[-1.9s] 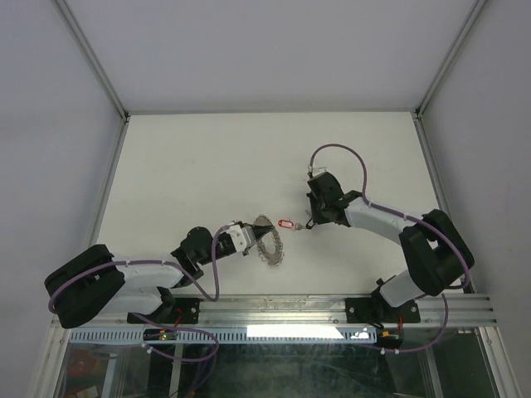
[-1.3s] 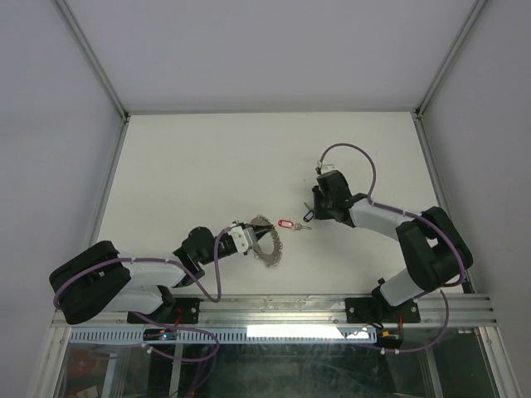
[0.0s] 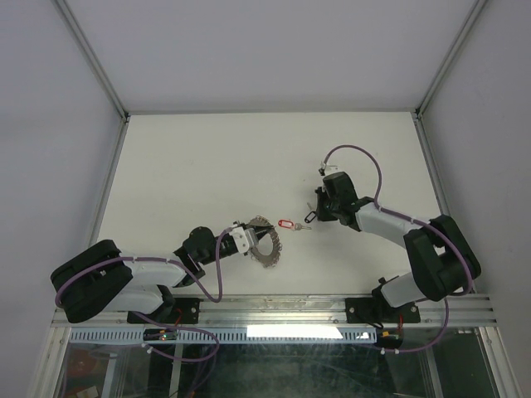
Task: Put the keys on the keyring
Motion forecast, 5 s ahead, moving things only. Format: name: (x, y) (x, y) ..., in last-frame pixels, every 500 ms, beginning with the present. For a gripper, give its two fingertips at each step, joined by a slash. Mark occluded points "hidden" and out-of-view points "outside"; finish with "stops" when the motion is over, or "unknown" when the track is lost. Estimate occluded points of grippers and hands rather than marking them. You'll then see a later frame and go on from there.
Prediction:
key with black tag: (310, 214) (308, 213) (303, 210) (295, 221) (290, 235) (286, 244) (285, 245) stops
robot's left gripper: (274, 226)/(274, 227) (273, 226)/(274, 227) (274, 227)/(274, 228) (276, 232)/(276, 233) (278, 242)/(278, 243) stops
robot's right gripper: (317, 212)/(318, 212) (317, 213)/(317, 213) (316, 204)/(316, 204) (297, 220)/(297, 220) (291, 235)/(291, 235) (284, 239)/(284, 239) (284, 242)/(284, 242) stops

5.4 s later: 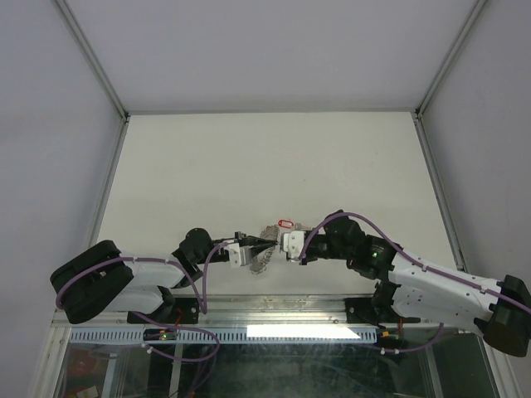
key with black tag: (281, 245) (282, 245) (282, 245) (282, 245) (281, 245) (280, 244) (279, 244) (279, 244) (281, 245) (294, 245) hidden
robot's right gripper: (282, 244)/(282, 244) (282, 245)/(282, 245) (283, 241)/(283, 241) (283, 241)/(283, 241) (282, 242)/(282, 242) (281, 242)/(281, 242) (281, 243)/(281, 243) (279, 245)/(279, 245) (281, 245)/(281, 245) (297, 237)/(297, 237) (308, 223)/(308, 223)

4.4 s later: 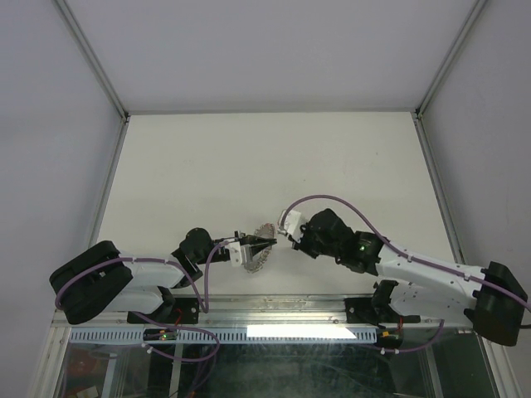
large metal keyring with small rings: (260, 248) (264, 248) (264, 249) (269, 252) (276, 253) (278, 254) (277, 254) (278, 254) (279, 253) (295, 249) (313, 239)
key with black tag: (294, 245) hidden (313, 218) hidden hidden hidden hidden hidden hidden (313, 218) (313, 218)
robot's left gripper: (277, 241)/(277, 242) (276, 238)/(276, 239) (275, 239)/(275, 240) (275, 242)/(275, 243) (275, 236)/(276, 237) (280, 234)/(280, 235) (282, 236)/(282, 237) (284, 236)/(284, 237) (284, 233)/(285, 241) (268, 204)/(275, 227) (284, 190)/(295, 203)
robot's right gripper: (295, 239)/(295, 239) (305, 221)/(305, 221) (307, 213)/(317, 209) (300, 212)/(306, 205) (290, 233)/(291, 222) (284, 243)/(284, 233) (281, 242)/(281, 235) (279, 243)/(279, 239) (279, 241)/(279, 241) (296, 235)/(296, 235) (317, 225)/(317, 225)

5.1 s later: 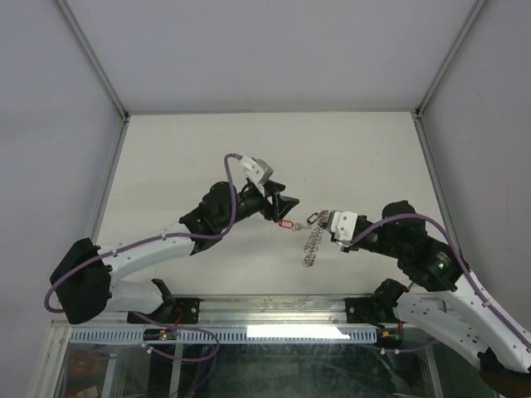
large metal keyring with small rings: (315, 238) (341, 229) (349, 235) (350, 237) (349, 238) (346, 237) (334, 245) (309, 252) (292, 259) (285, 259) (285, 259)
key with black tag: (313, 218) (313, 218) hidden hidden hidden hidden (294, 213) (286, 217) (282, 232) (280, 240) (282, 241)
robot's left gripper: (286, 188)/(299, 200) (308, 204)/(316, 207) (309, 220)/(319, 224) (305, 221)/(310, 223) (307, 223)/(307, 223) (296, 217)/(297, 217) (293, 211)/(293, 212) (282, 212)/(282, 213) (281, 229)/(281, 230) (281, 241)/(281, 242) (283, 240)/(283, 241)
robot's right gripper: (321, 224)/(321, 224) (354, 212)/(354, 212) (364, 216)/(364, 216) (361, 219)/(361, 219) (360, 220)/(360, 220) (360, 221)/(360, 221) (346, 231)/(346, 231) (312, 240)/(312, 240) (294, 247)/(294, 247) (288, 246)/(288, 246) (287, 246)/(287, 246)

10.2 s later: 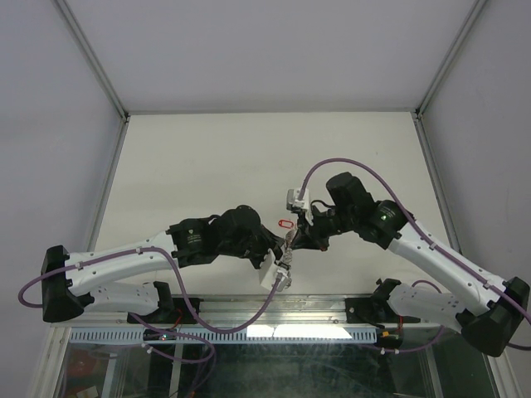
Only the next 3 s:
large metal keyring with small rings: (286, 259) (288, 257) (290, 256) (291, 254) (293, 253) (294, 251) (296, 250)
key with black tag: (285, 242) (287, 241) (289, 240) (291, 240) (293, 239) stops
robot's left gripper: (284, 243)/(283, 244) (284, 242)/(284, 243) (286, 241)/(286, 242) (286, 234)/(285, 238) (282, 217)/(284, 226) (293, 224)/(294, 233) (299, 234)/(299, 244)
robot's right gripper: (291, 246)/(291, 246) (293, 243)/(293, 243) (292, 239)/(292, 239) (291, 228)/(291, 228) (297, 225)/(297, 225) (300, 232)/(300, 232) (300, 236)/(300, 236)

